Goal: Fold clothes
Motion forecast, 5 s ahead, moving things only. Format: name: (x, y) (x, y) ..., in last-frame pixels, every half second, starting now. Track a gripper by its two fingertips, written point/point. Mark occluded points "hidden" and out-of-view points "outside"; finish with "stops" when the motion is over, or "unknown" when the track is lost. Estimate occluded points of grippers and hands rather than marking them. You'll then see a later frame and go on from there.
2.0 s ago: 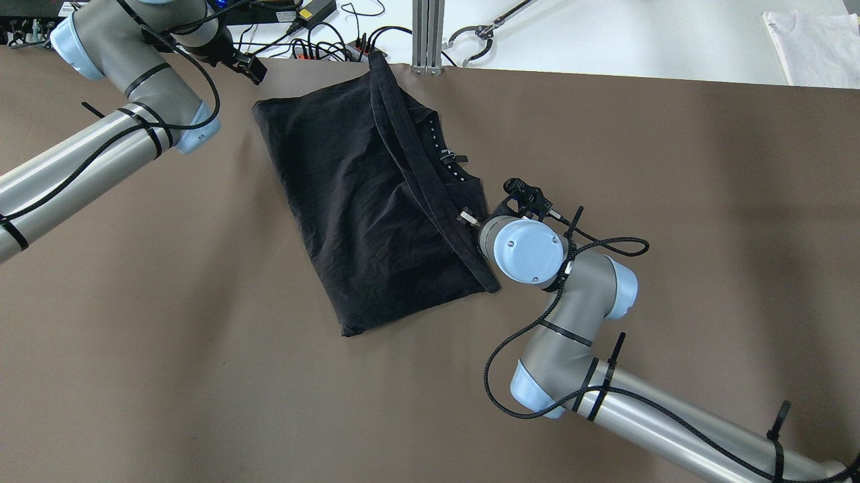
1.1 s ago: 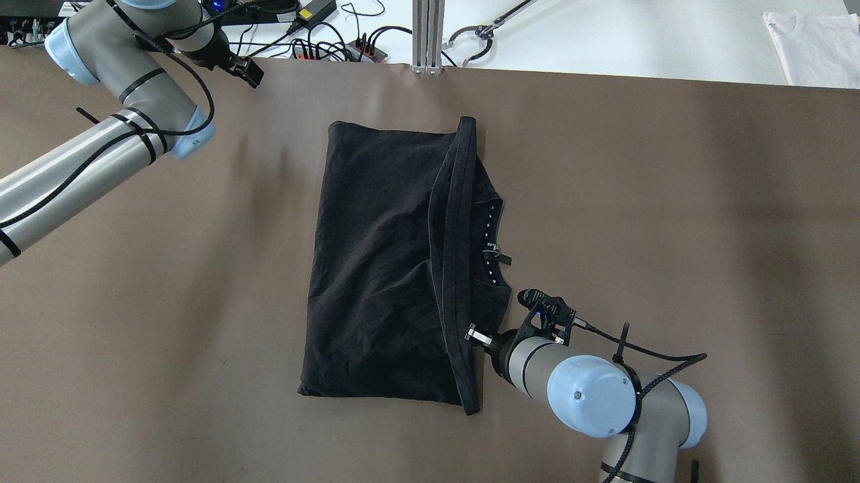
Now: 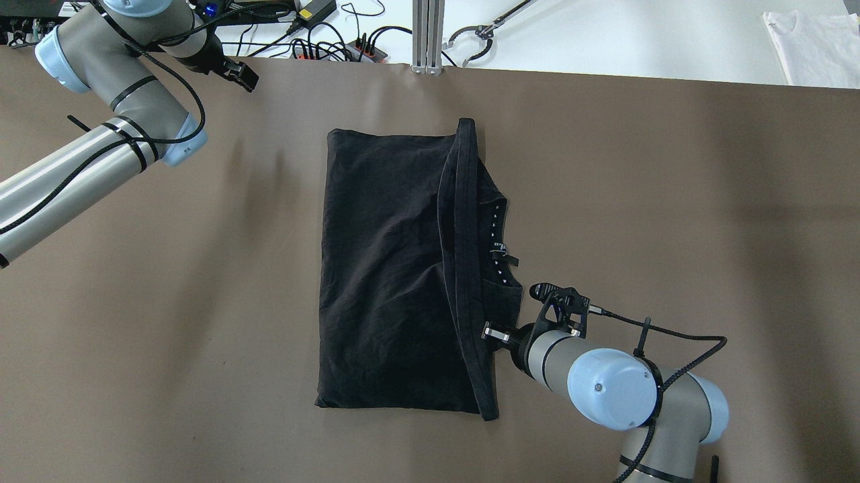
robot's right gripper: (486, 311)/(517, 320) (455, 279)/(502, 290) (453, 254)/(498, 259) (456, 250)/(499, 254) (442, 246)/(486, 250) (455, 253)/(498, 252) (484, 248)/(527, 244) (521, 246)/(565, 239) (484, 244)/(531, 243) (441, 305)/(492, 302) (445, 373)/(487, 363)

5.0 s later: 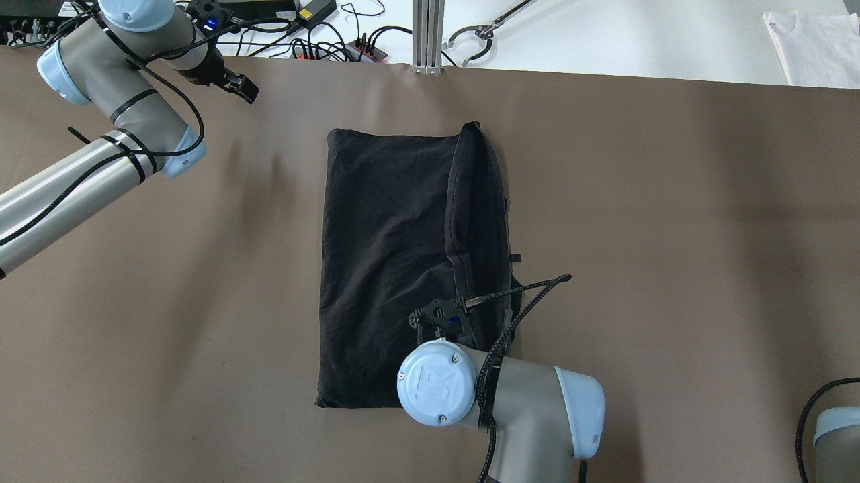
black t-shirt: (414, 270) (414, 270) (414, 270) (414, 270) (414, 270) (414, 270) (414, 270) (414, 270) (420, 274) (427, 280) (429, 282)
robot's right gripper: (445, 373)/(487, 362) (462, 401)/(494, 389) (464, 402)/(486, 392) (473, 405)/(495, 395) (481, 402)/(497, 395) (481, 399)/(487, 396) (482, 399)/(488, 397) (485, 396)/(485, 396) (524, 406)/(524, 405) (531, 421)/(533, 421) (500, 396)/(537, 392)

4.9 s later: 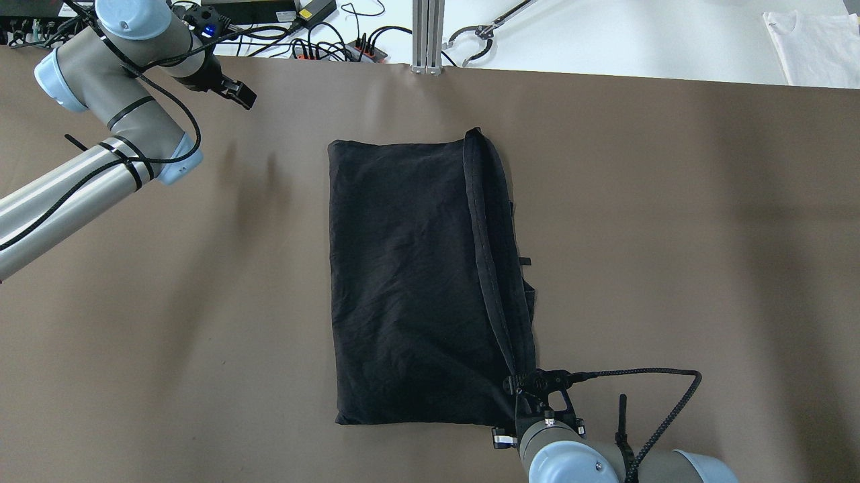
robot's left gripper: (211, 88)/(250, 105) (211, 88)/(250, 105) (212, 88)/(251, 105) (214, 90)/(252, 107) (214, 91)/(253, 107) (215, 90)/(254, 107) (215, 91)/(254, 107) (215, 91)/(253, 107) (215, 91)/(253, 107) (212, 94)/(251, 110) (259, 153)/(300, 157)
robot's right gripper: (506, 411)/(535, 409) (484, 340)/(532, 334) (489, 317)/(533, 307) (508, 301)/(551, 289) (550, 277)/(593, 263) (517, 251)/(563, 239) (481, 233)/(524, 224) (487, 241)/(529, 231) (527, 223)/(568, 212) (566, 192)/(610, 183) (569, 200)/(615, 201)

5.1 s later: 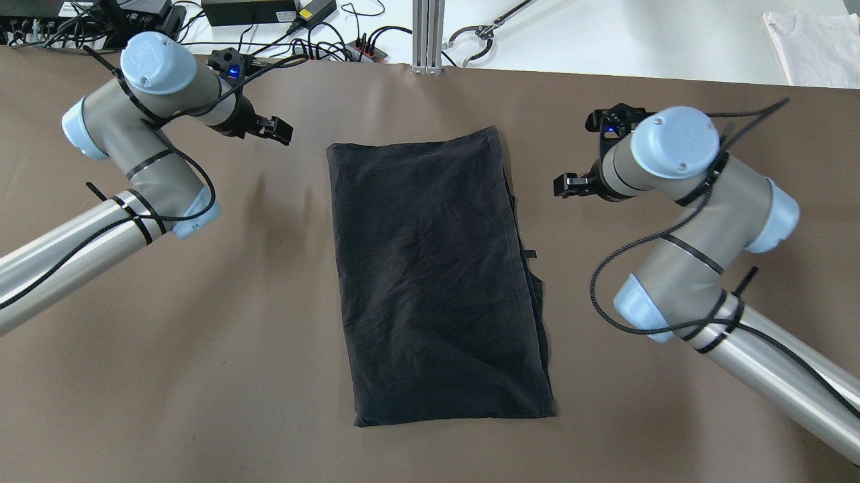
black t-shirt: (437, 282) (437, 282) (437, 282) (437, 282) (435, 281) (423, 278) stops
robot's left gripper: (269, 172)/(310, 173) (301, 263)/(343, 255) (329, 314)/(359, 310) (345, 323)/(356, 322) (351, 319)/(353, 319) (329, 302)/(332, 302) (318, 298)/(330, 298) (280, 309)/(322, 305) (273, 372)/(316, 357) (287, 416)/(328, 394) (302, 417)/(341, 396)
robot's right gripper: (570, 202)/(615, 206) (569, 207)/(613, 213) (567, 207)/(612, 212) (566, 207)/(610, 212) (562, 213)/(606, 218) (554, 222)/(598, 227) (551, 226)/(594, 231) (528, 244)/(569, 256) (493, 271)/(531, 293) stops

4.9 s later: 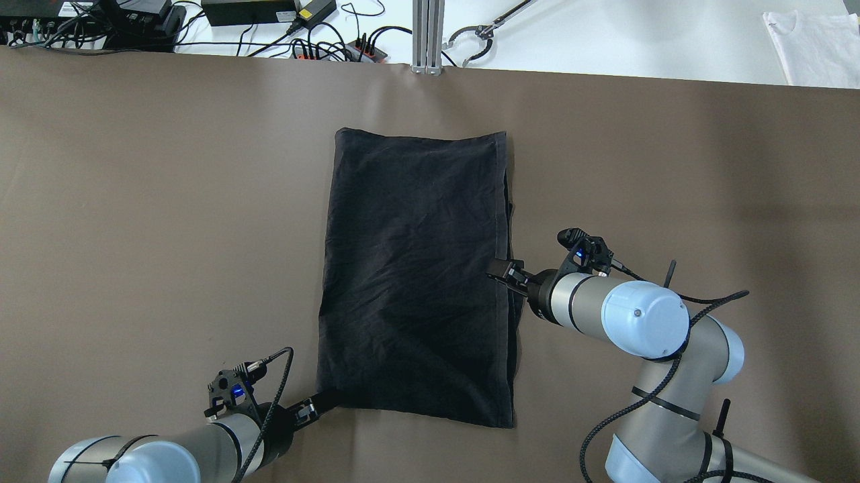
robot's left gripper: (300, 418)/(340, 396) (310, 412)/(335, 399) (318, 407)/(331, 400) (302, 400)/(340, 382) (311, 397)/(349, 380) (311, 396)/(349, 379) (314, 393)/(350, 377) (330, 386)/(348, 379) (338, 382)/(340, 381) stops
robot's right gripper: (491, 274)/(528, 297) (492, 276)/(528, 299) (491, 278)/(528, 301) (492, 280)/(529, 303) (492, 280)/(529, 303) (492, 280)/(530, 303) (492, 280)/(529, 303) (492, 280)/(529, 303) (486, 313)/(524, 336) (488, 348)/(526, 369) (482, 345)/(512, 366)

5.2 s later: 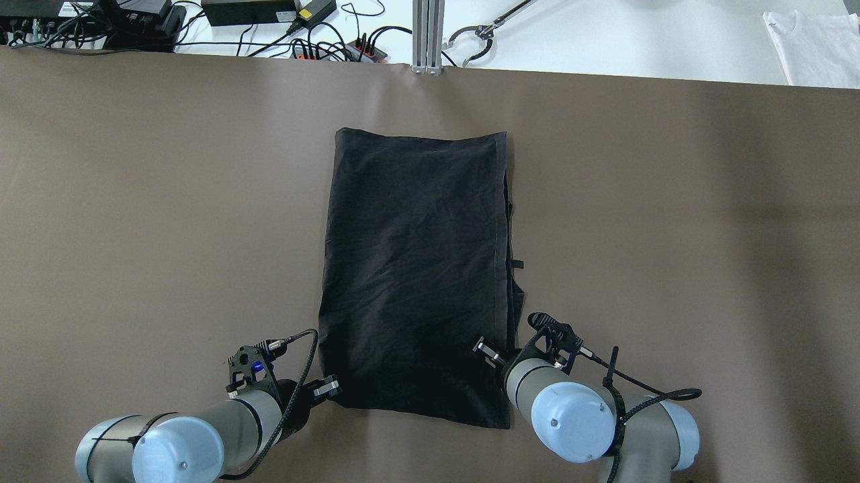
black t-shirt: (419, 279) (419, 278) (421, 279) (425, 293) (430, 314) (433, 294) (433, 256) (433, 251) (433, 246) stops
robot's left gripper: (337, 382)/(339, 381) (338, 381)/(340, 380) (343, 375)/(345, 374) (345, 377)/(347, 376) (334, 373)/(336, 372) (337, 293)/(340, 292) (357, 206)/(360, 205) (366, 170)/(369, 170) (356, 157)/(379, 153) (339, 134)/(386, 122) (336, 133)/(383, 122)
robot's right gripper: (483, 346)/(503, 361) (489, 351)/(492, 353) (491, 350)/(493, 352) (488, 371)/(490, 373) (494, 381)/(497, 382) (511, 296)/(513, 298) (508, 247)/(511, 249) (506, 225)/(509, 227) (505, 206)/(523, 216) (494, 189)/(529, 215) (473, 232)/(497, 252)

